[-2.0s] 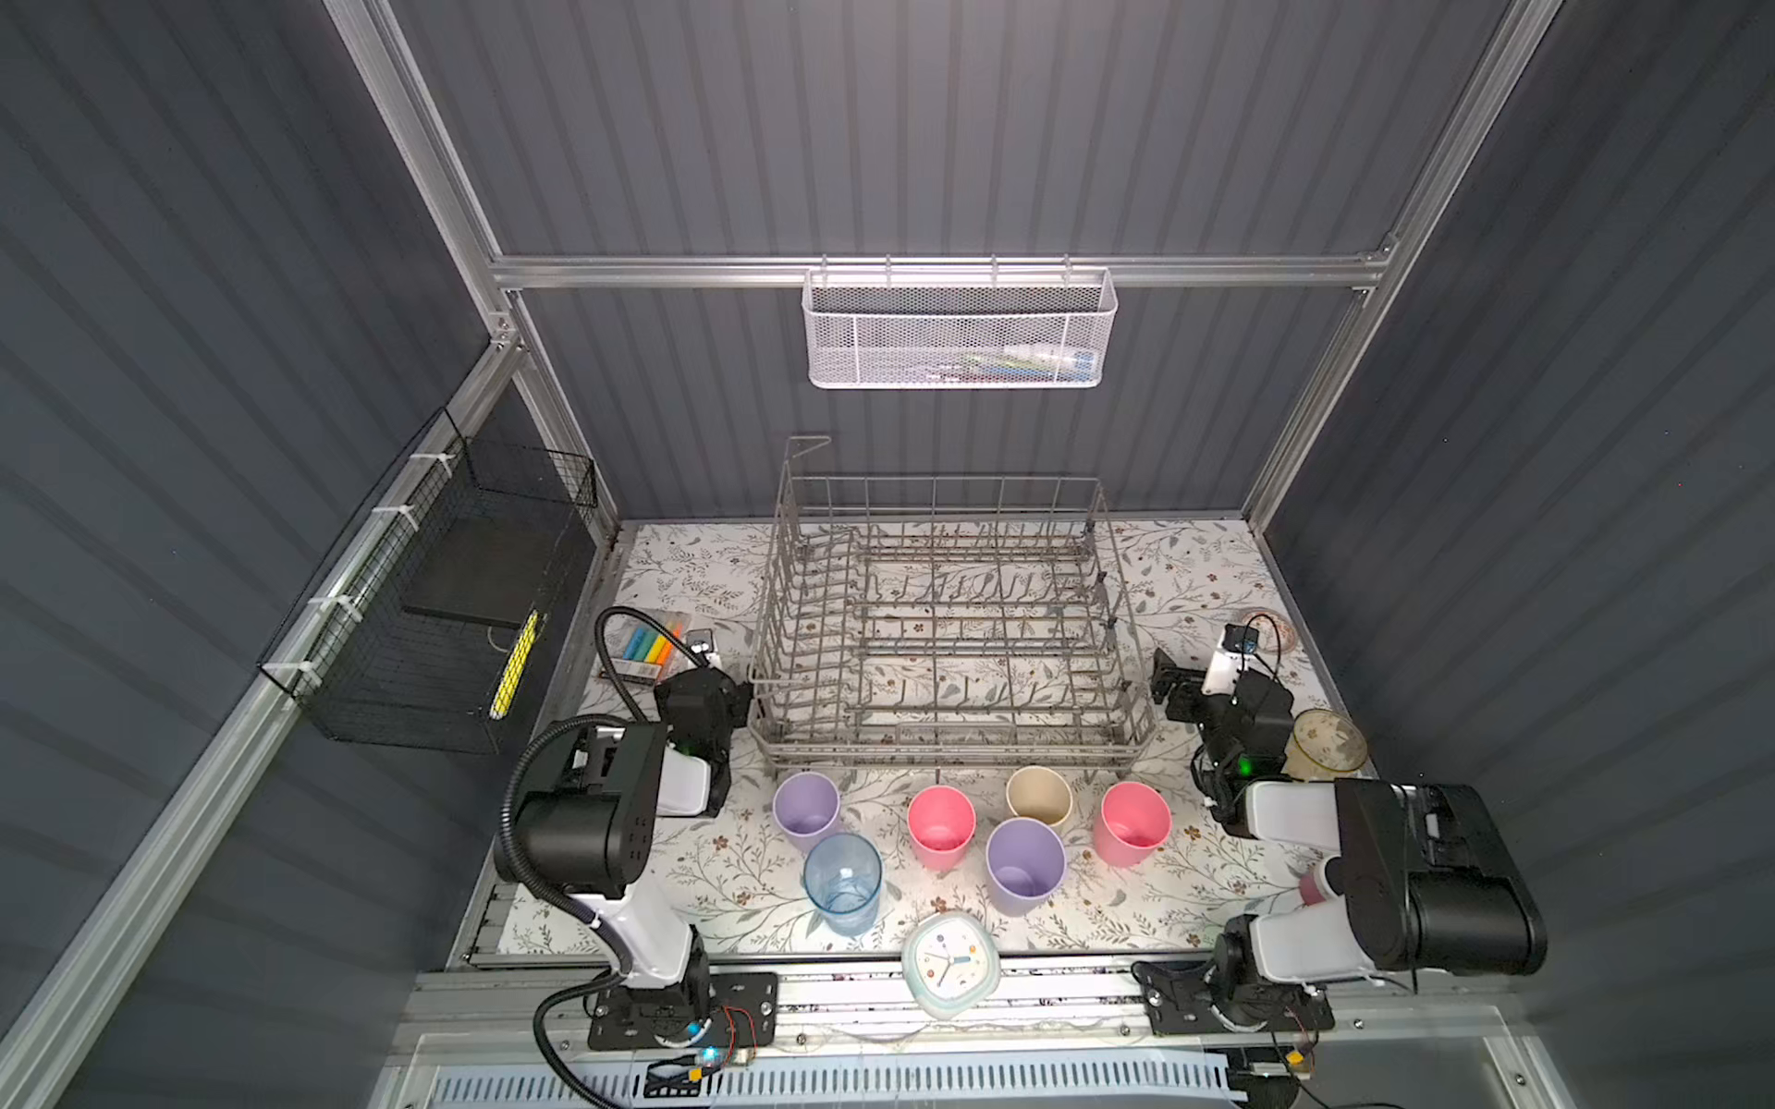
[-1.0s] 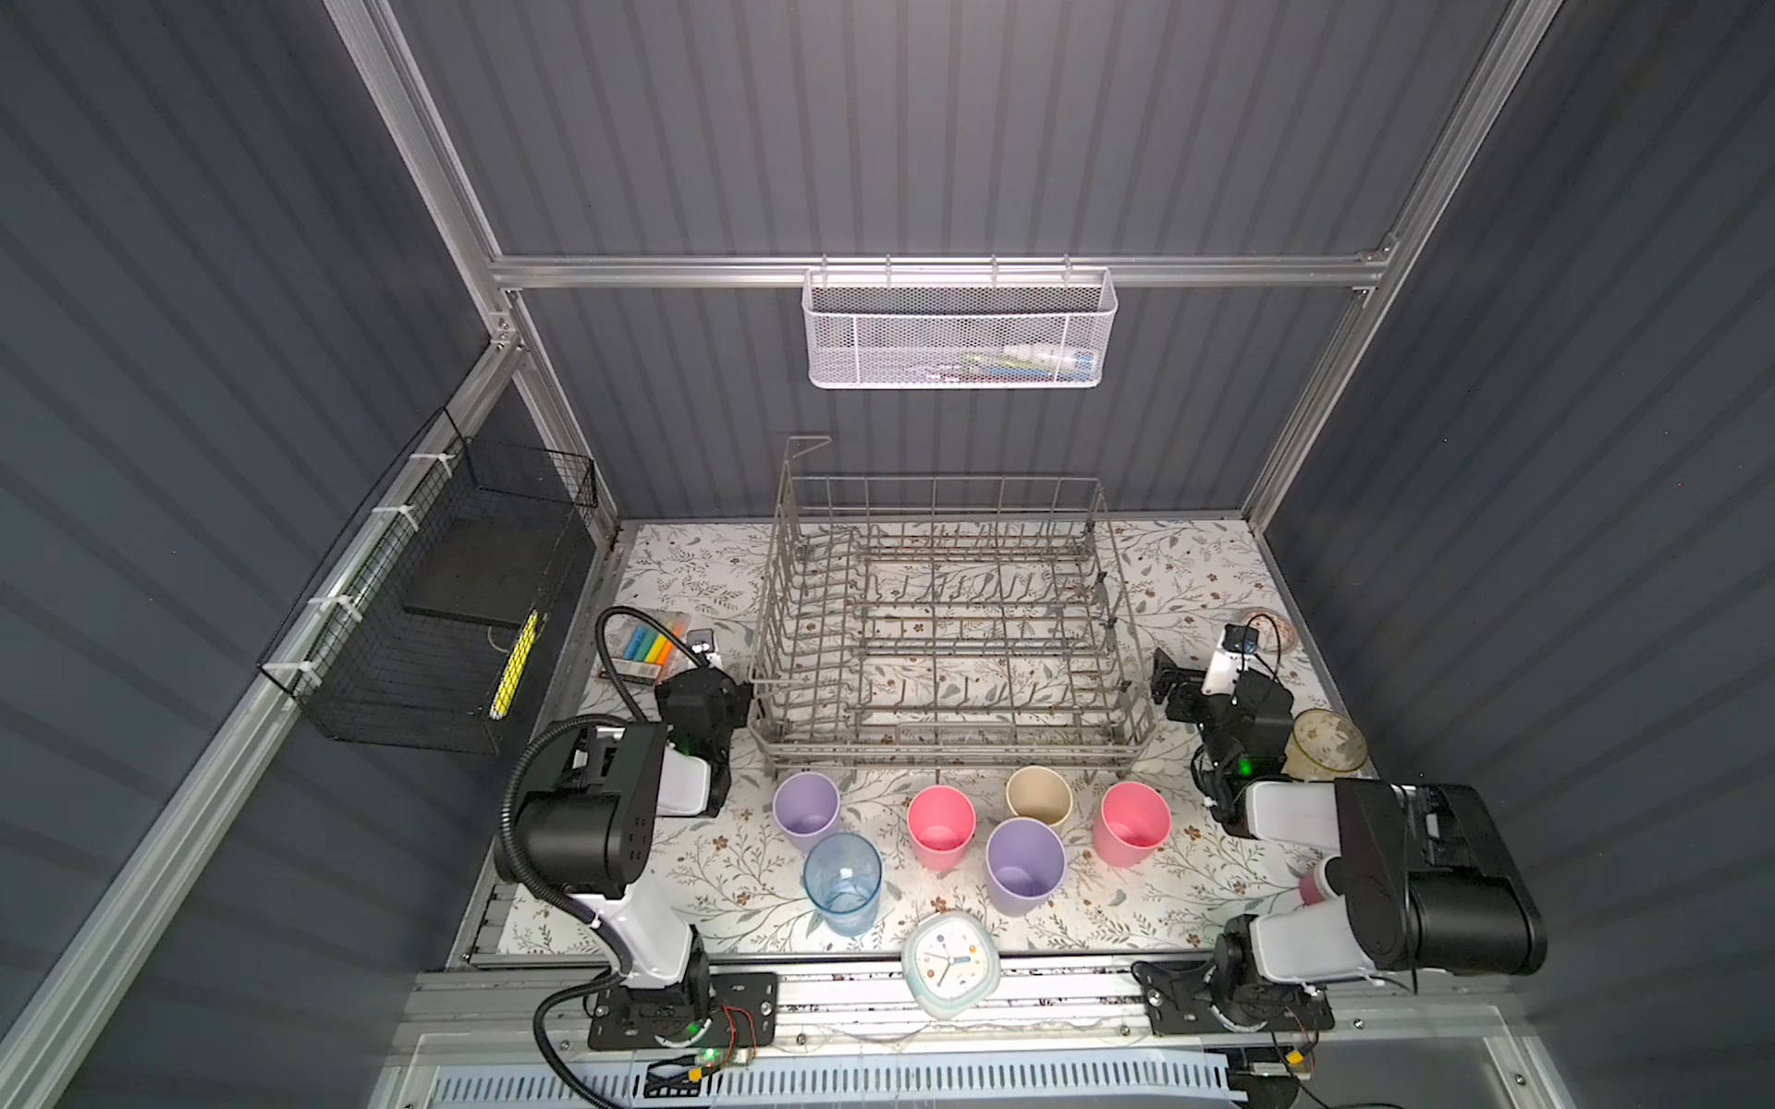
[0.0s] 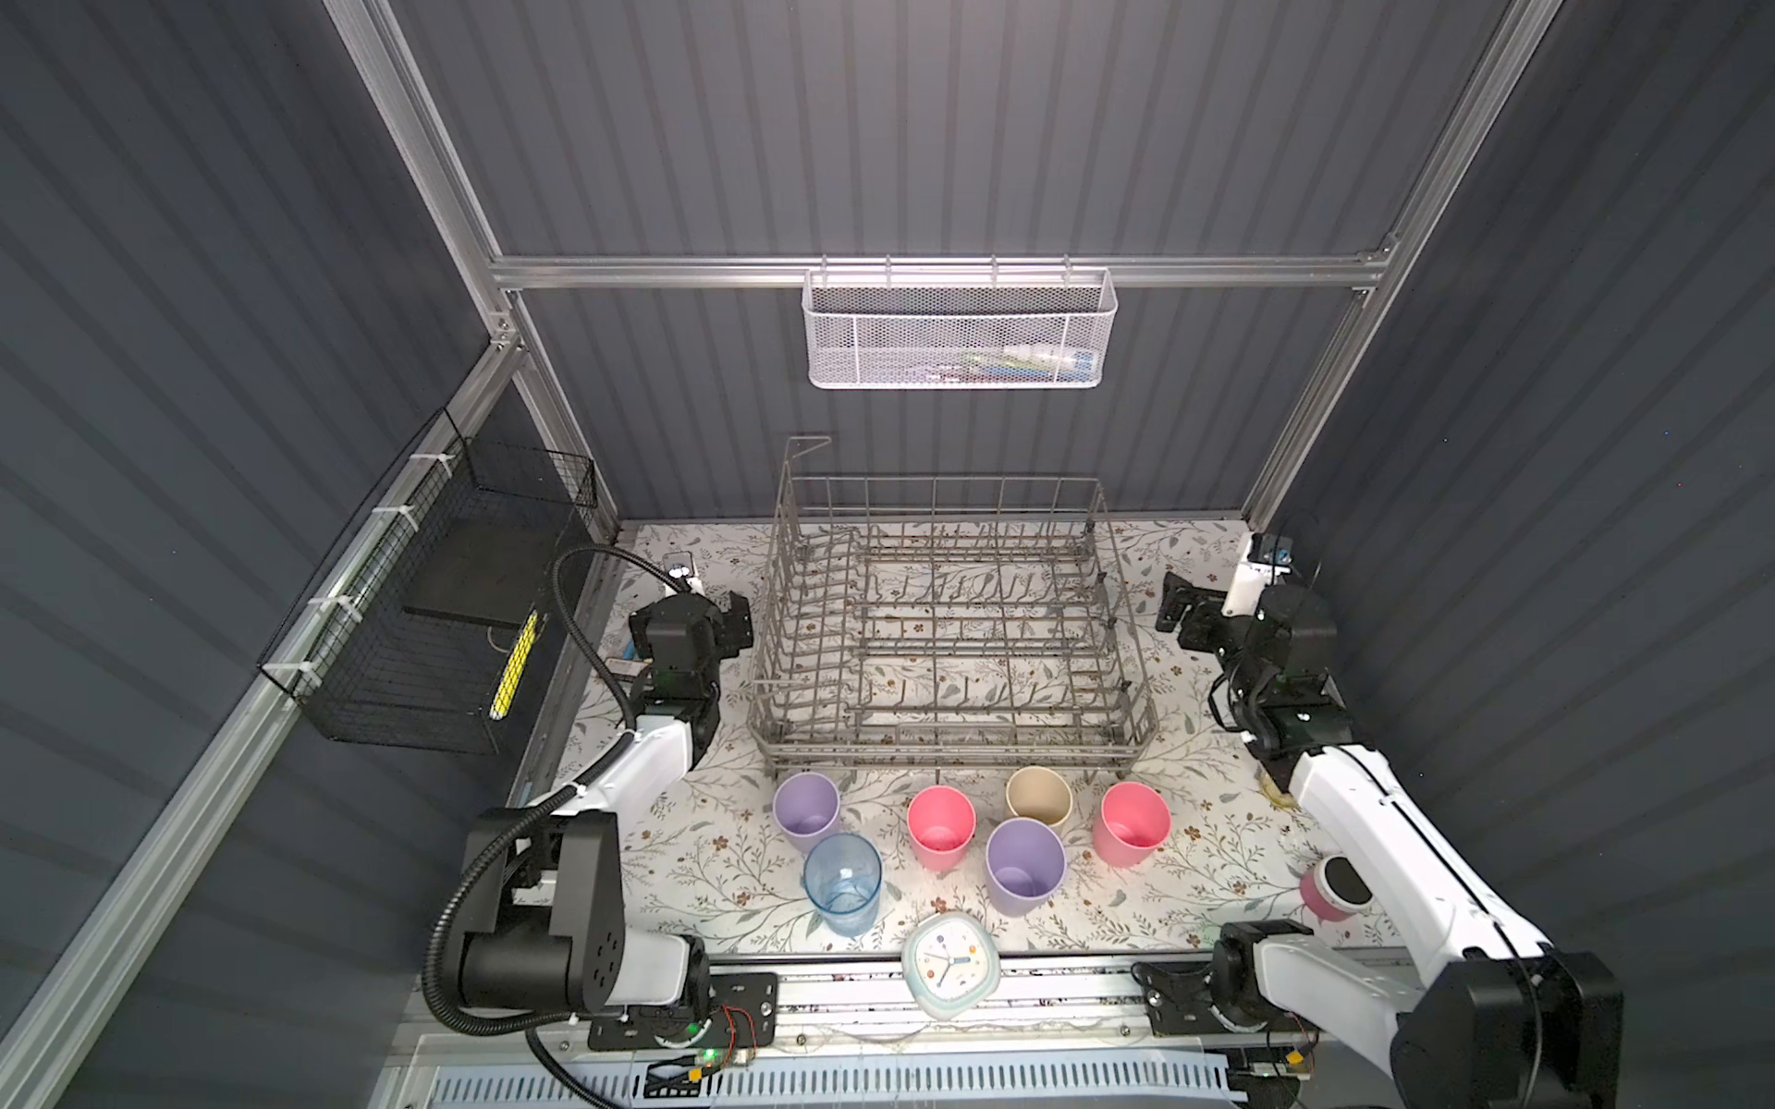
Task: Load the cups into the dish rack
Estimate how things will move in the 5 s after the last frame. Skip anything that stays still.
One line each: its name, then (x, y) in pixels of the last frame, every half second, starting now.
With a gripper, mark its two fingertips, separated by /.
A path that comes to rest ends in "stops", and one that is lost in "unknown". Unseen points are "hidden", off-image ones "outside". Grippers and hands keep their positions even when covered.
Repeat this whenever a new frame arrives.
translucent yellow cup: (1312, 754) (1304, 762) (1302, 765) (1301, 767) (1301, 768) (1301, 768) (1301, 768) (1301, 768) (1309, 755) hidden (1143, 516)
robot's left gripper: (659, 607)/(730, 597) (674, 584)/(746, 576) (689, 581)/(759, 574) (686, 581)/(756, 573) (658, 591)/(730, 577) (653, 545)/(729, 531) (664, 529)/(741, 518) (671, 530)/(746, 520) (671, 530)/(746, 520) (683, 505)/(758, 498) (783, 469)/(836, 478)
robot's right gripper: (1170, 577)/(1243, 587) (1252, 607)/(1330, 634) (1273, 708)/(1339, 736) (1267, 714)/(1330, 744) (1267, 712)/(1331, 742) (1272, 715)/(1330, 743) (1268, 716)/(1308, 735) (1267, 734)/(1293, 747) (1277, 738)/(1281, 739) (1295, 634)/(1298, 636) (1139, 513)/(1142, 514)

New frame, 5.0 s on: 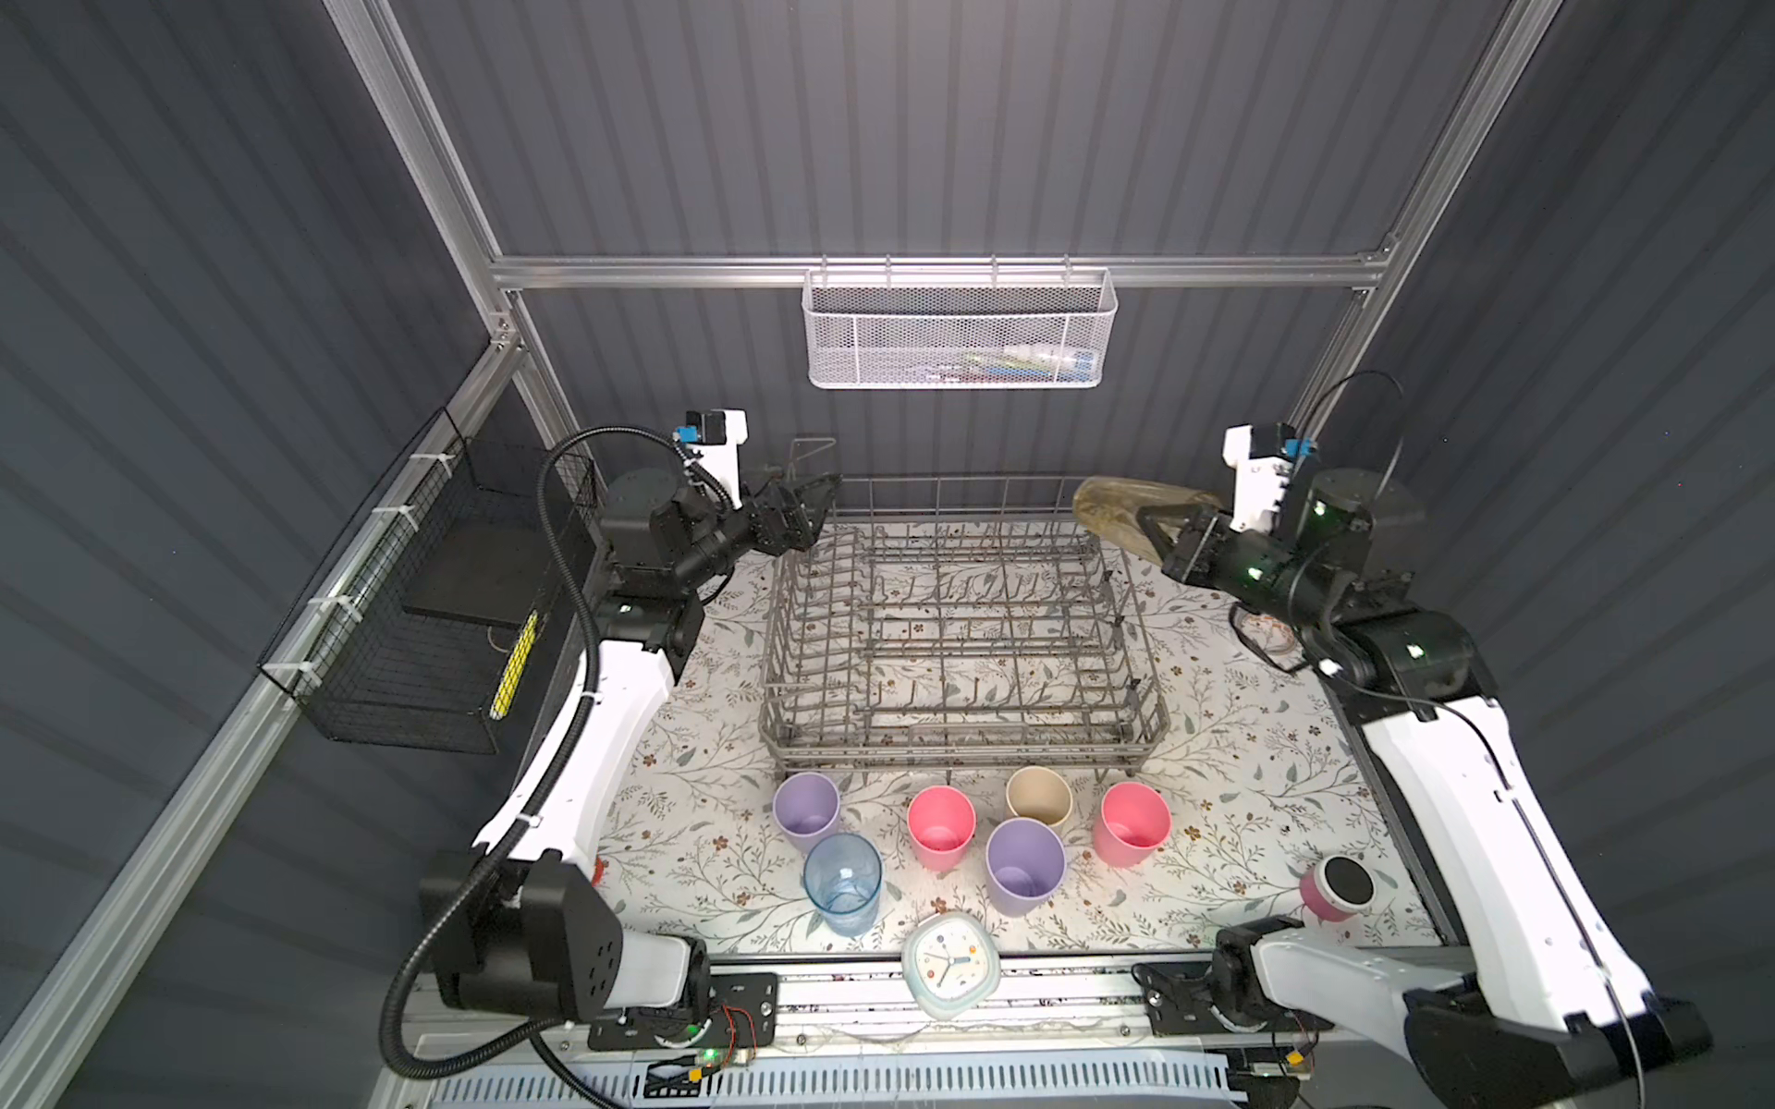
translucent yellow cup: (1143, 516) (1018, 524) (989, 535) (969, 536) (953, 546) (950, 545) (951, 547) (951, 550) (922, 530) (894, 536) (867, 581)
robot's left gripper: (783, 469)/(836, 478) (897, 485)/(920, 515) (921, 506)/(929, 542) (936, 522)/(937, 557) (936, 524)/(937, 557) (936, 528)/(937, 560) (934, 528)/(936, 556) (933, 530)/(935, 559) (911, 517)/(928, 546) (845, 526)/(883, 548) (828, 562)/(869, 585)
robot's right gripper: (1140, 513)/(1143, 514) (1036, 516)/(1037, 516) (1016, 529)/(1016, 530) (1001, 528)/(1000, 529) (990, 536)/(990, 537) (986, 535)/(985, 536) (985, 536)/(984, 537) (1002, 529)/(993, 537) (1107, 534)/(1105, 541) (1119, 586)/(1132, 594) (1117, 601)/(1132, 610)

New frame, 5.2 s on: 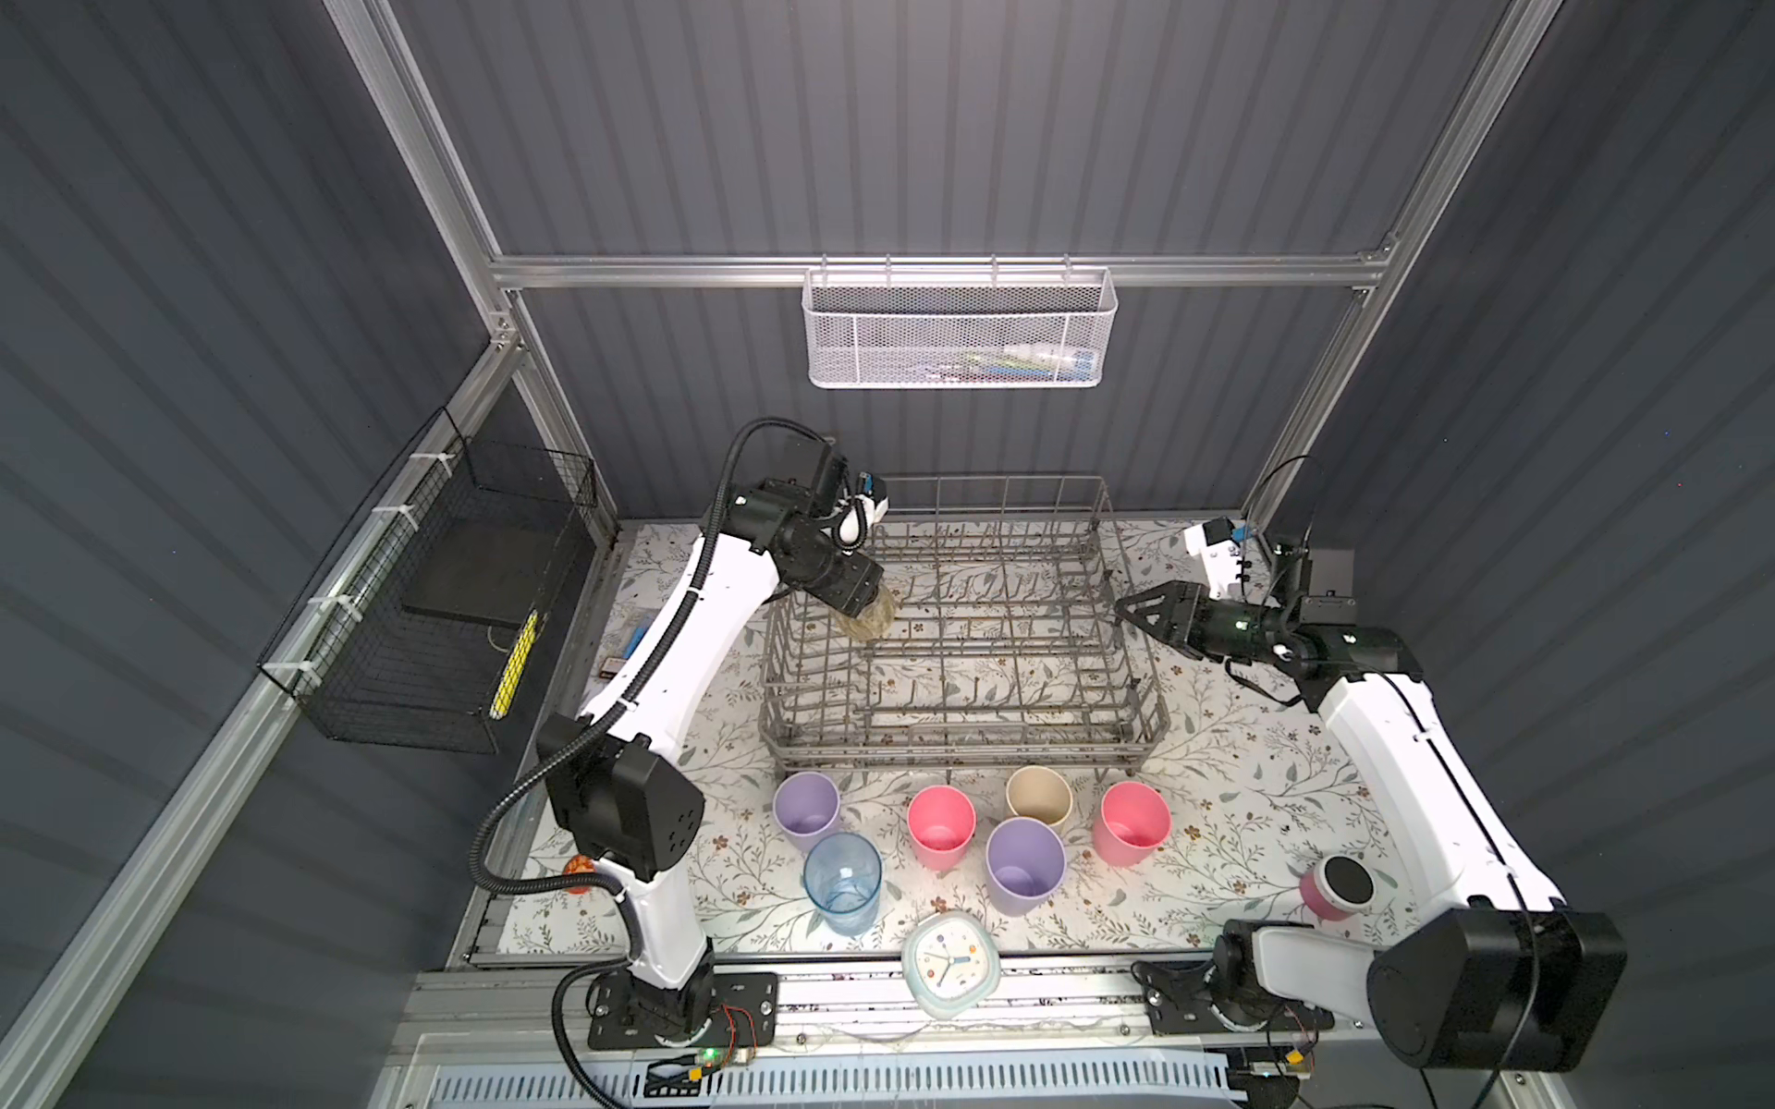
translucent yellow cup: (857, 599) (848, 610) (839, 621) (832, 630) (828, 636) (820, 642) stops
robot's left gripper: (828, 572)/(869, 596) (812, 581)/(854, 605) (808, 594)/(850, 616) (810, 602)/(852, 624) stops

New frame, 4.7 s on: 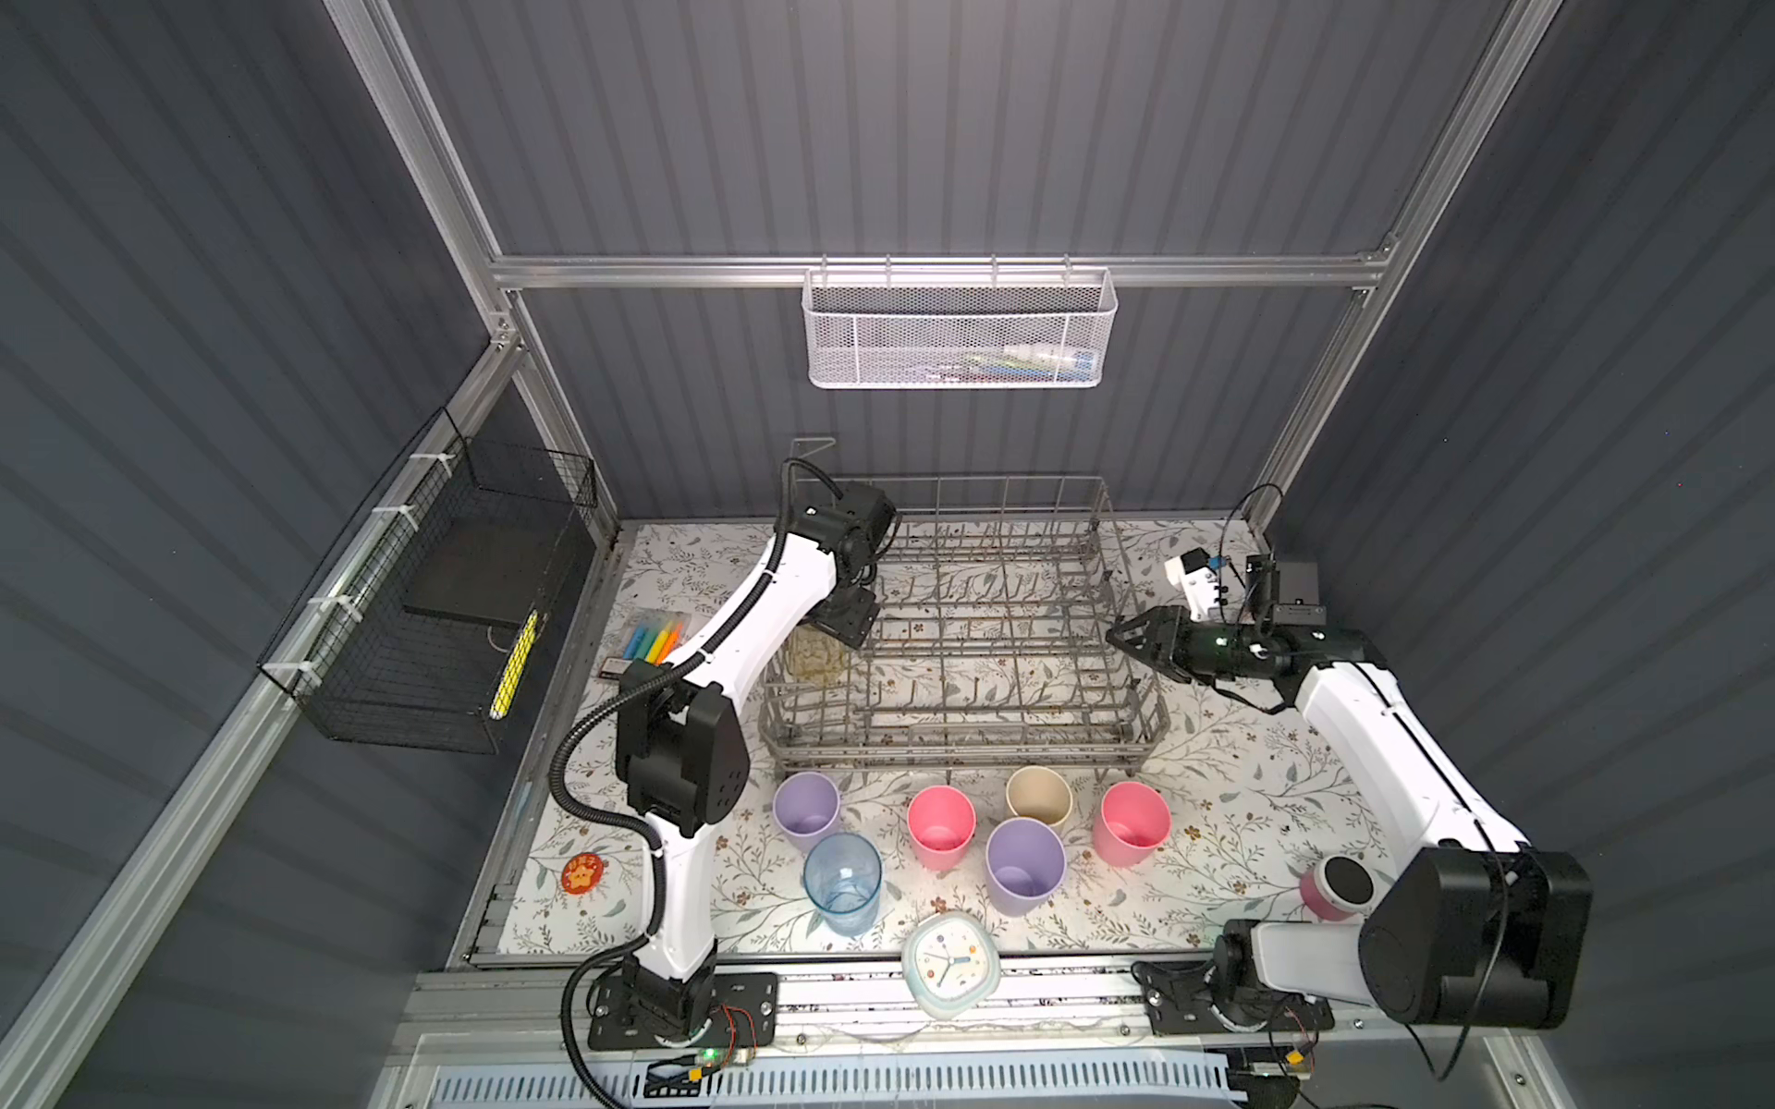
pink cup: (1132, 823) (1132, 823) (1132, 823) (1132, 823) (1132, 823) (1132, 823) hidden hidden (1137, 831) (1149, 799) (1162, 738)
robot's left gripper: (798, 611)/(848, 637) (799, 602)/(853, 631) (795, 586)/(851, 616) (818, 559)/(877, 594) (836, 485)/(911, 518) (867, 491)/(939, 527) (872, 492)/(943, 528) (875, 495)/(945, 531) (886, 500)/(954, 534) (892, 490)/(960, 525) (904, 491)/(970, 527)
robot's right gripper: (1108, 636)/(1122, 646) (1107, 637)/(1122, 647) (1106, 640)/(1120, 649) (1109, 638)/(1124, 647) (1128, 652)/(1150, 652) (1105, 776)/(1133, 773) (1104, 826)/(1136, 825) (1098, 831)/(1119, 830) (1109, 830)/(1111, 830) (1119, 811)/(1120, 811) (1167, 733)/(1169, 732)

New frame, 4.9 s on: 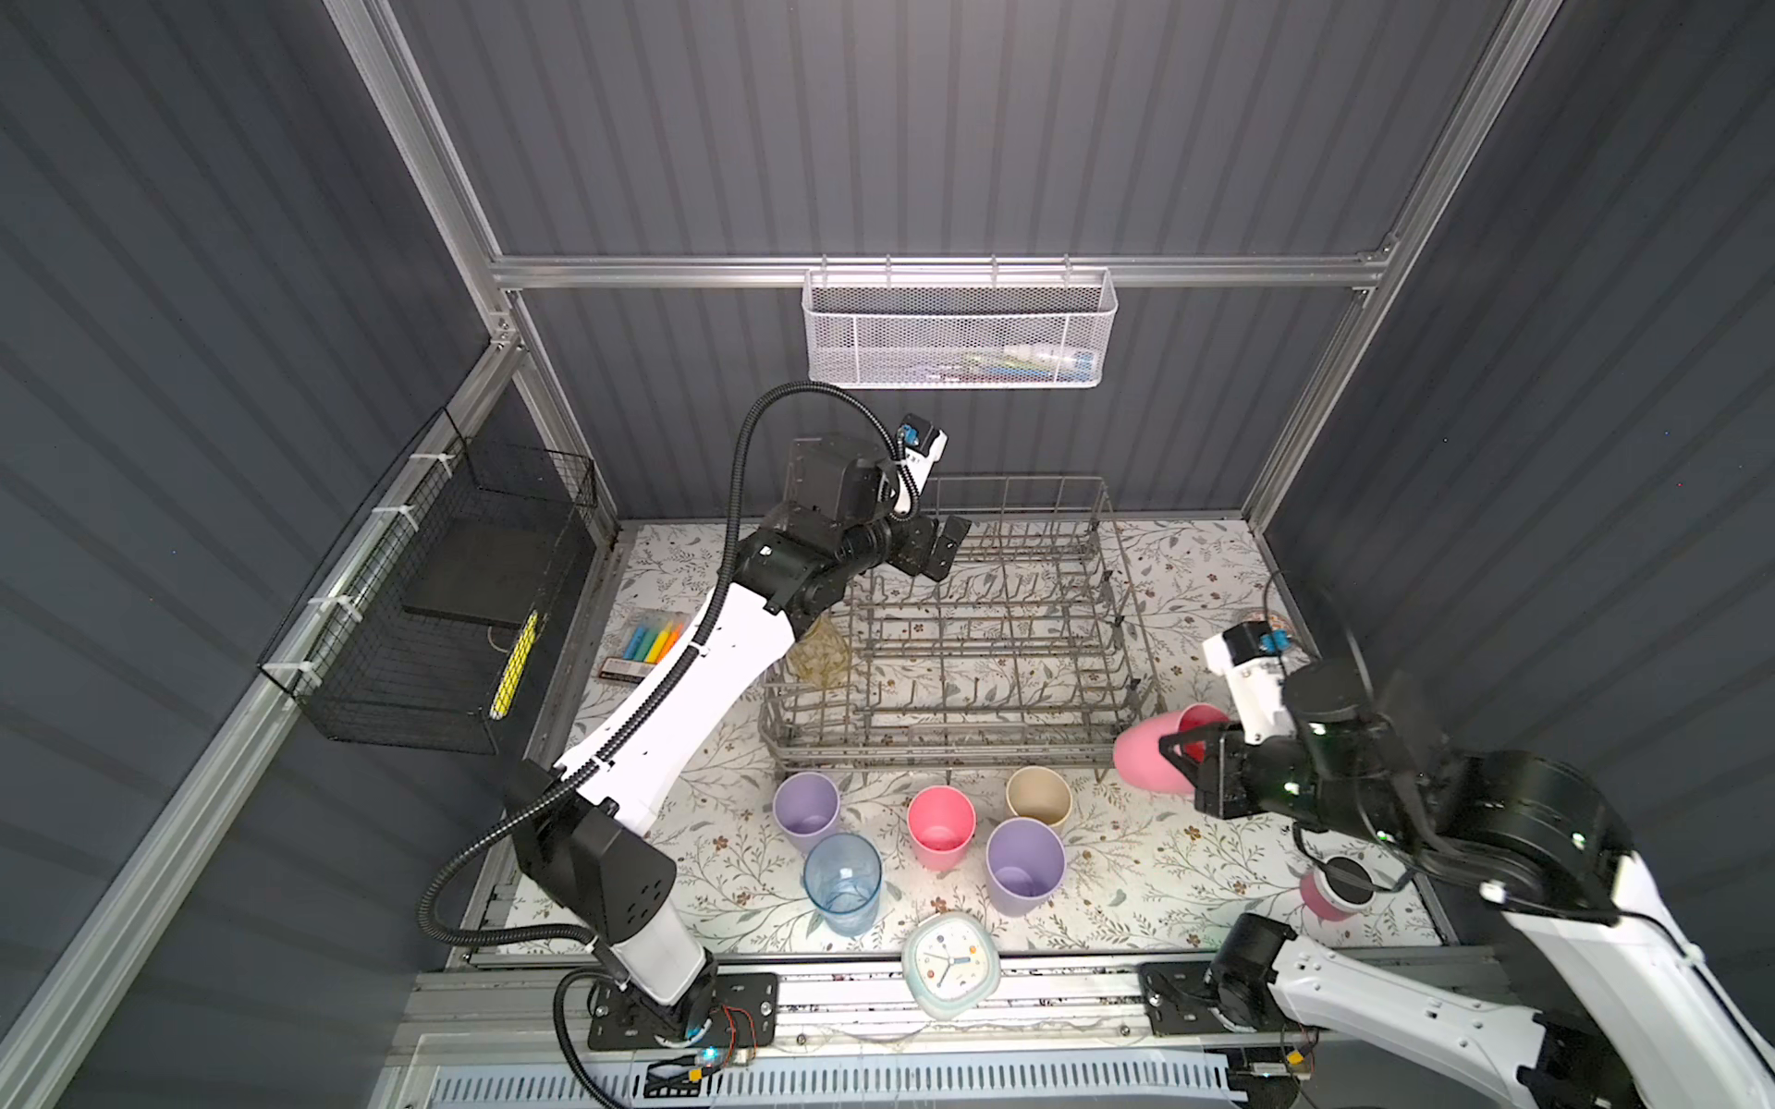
pink cup: (1170, 751) (1103, 652) (1058, 578) (1037, 551) (1030, 551) (1029, 554) (1023, 558) (1019, 562) (1016, 559) (987, 528) (931, 544)
robot's left gripper: (899, 490)/(966, 526) (946, 488)/(1001, 521) (977, 503)/(999, 533) (997, 524)/(1005, 556) (1014, 535)/(1021, 565) (1015, 535)/(1021, 564) (1015, 538)/(1020, 561) (1015, 544)/(1020, 565) (1013, 543)/(1018, 563) (975, 522)/(991, 538) (903, 515)/(941, 535)
robot's right gripper: (1158, 745)/(1159, 745) (1128, 630)/(1129, 630) (1089, 552)/(1089, 553) (1068, 540)/(1068, 540) (1069, 532)/(1069, 532) (1065, 543)/(1065, 543) (1056, 545)/(1055, 545) (1054, 548)/(1053, 548) (1062, 542)/(1059, 546) (1119, 554)/(1123, 559) (1144, 611)/(1159, 616)

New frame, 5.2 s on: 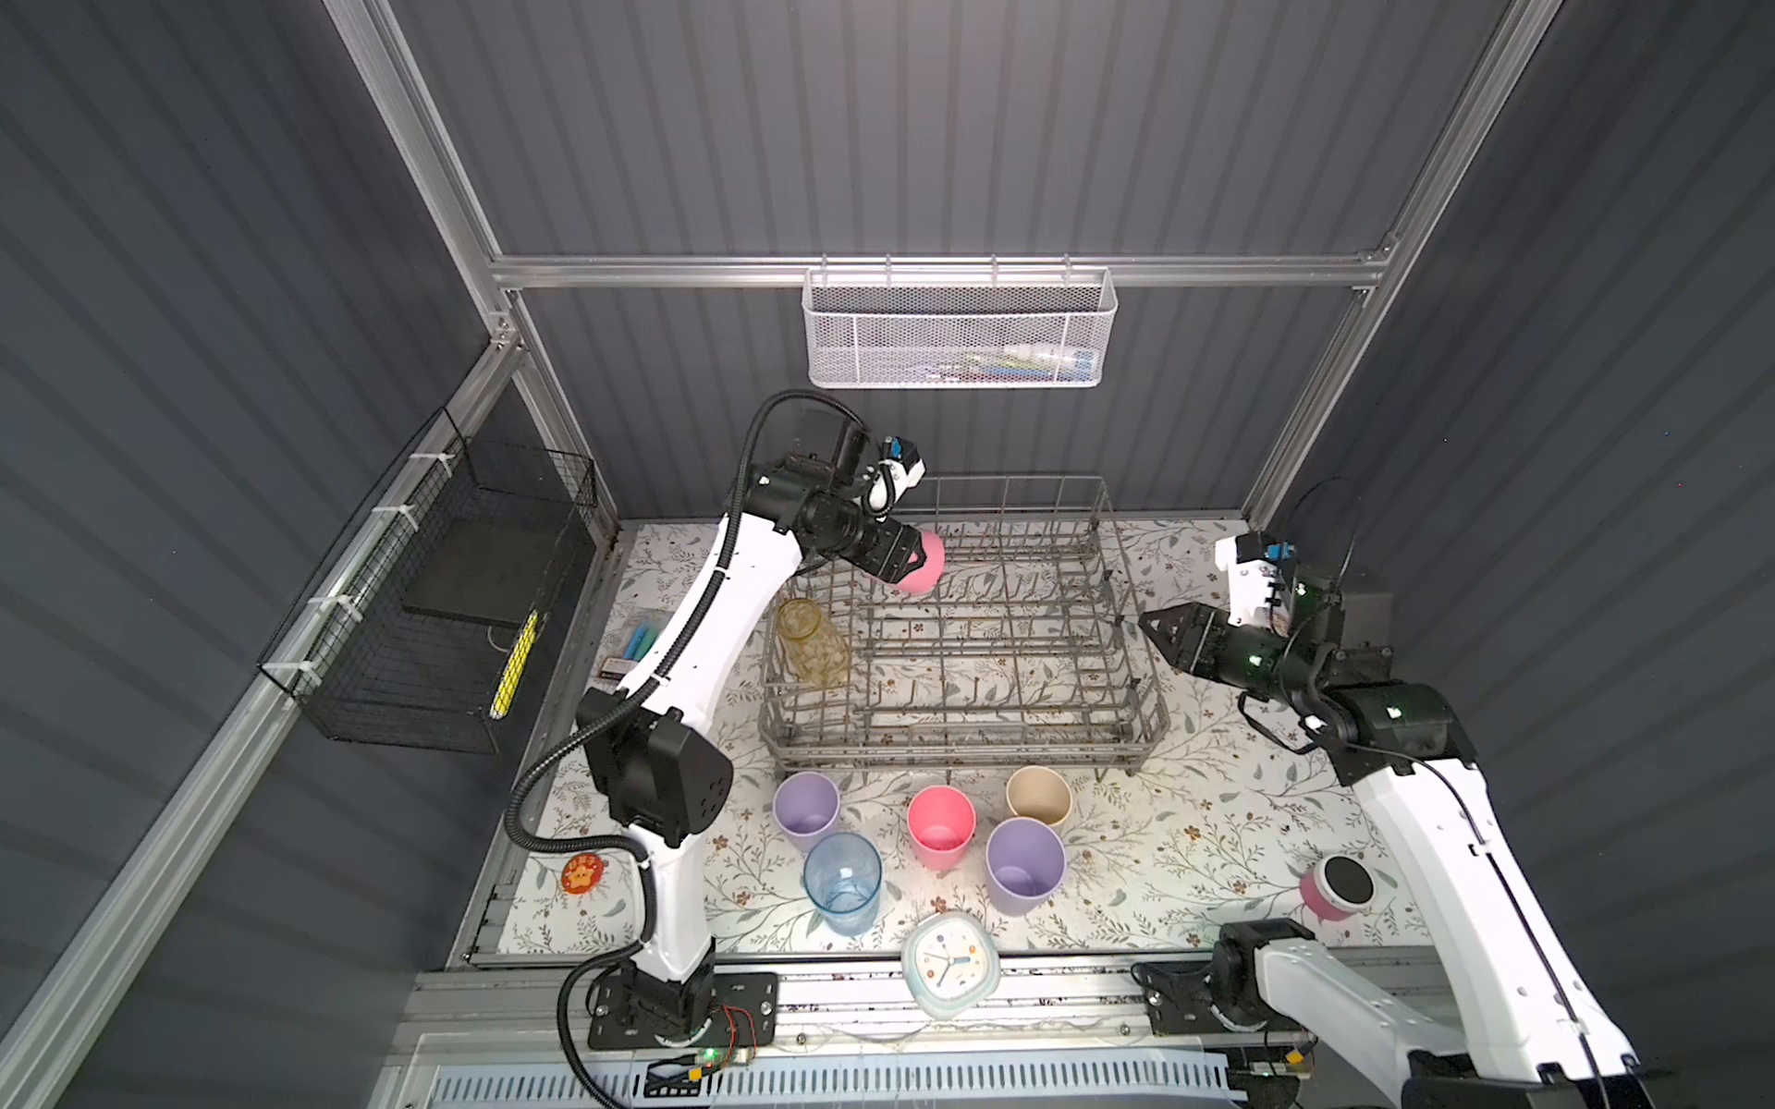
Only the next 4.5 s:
pink cup: (910, 560) (889, 581) (887, 595) (887, 609) (887, 622) stops
robot's left gripper: (884, 540)/(923, 561) (865, 559)/(904, 585) (871, 576)/(907, 603) (876, 589)/(911, 616) (874, 604)/(907, 631) (873, 608)/(909, 638) (871, 606)/(911, 640) (870, 552)/(919, 588) (860, 500)/(920, 531) (854, 509)/(918, 538)
robot's right gripper: (1141, 618)/(1157, 623) (1135, 628)/(1152, 633) (1132, 632)/(1148, 637) (1128, 636)/(1144, 641) (1125, 640)/(1141, 645) (1123, 638)/(1139, 643) (1122, 640)/(1138, 645) (1118, 644)/(1135, 647) (1051, 726)/(1069, 720) (1072, 783)/(1093, 780)

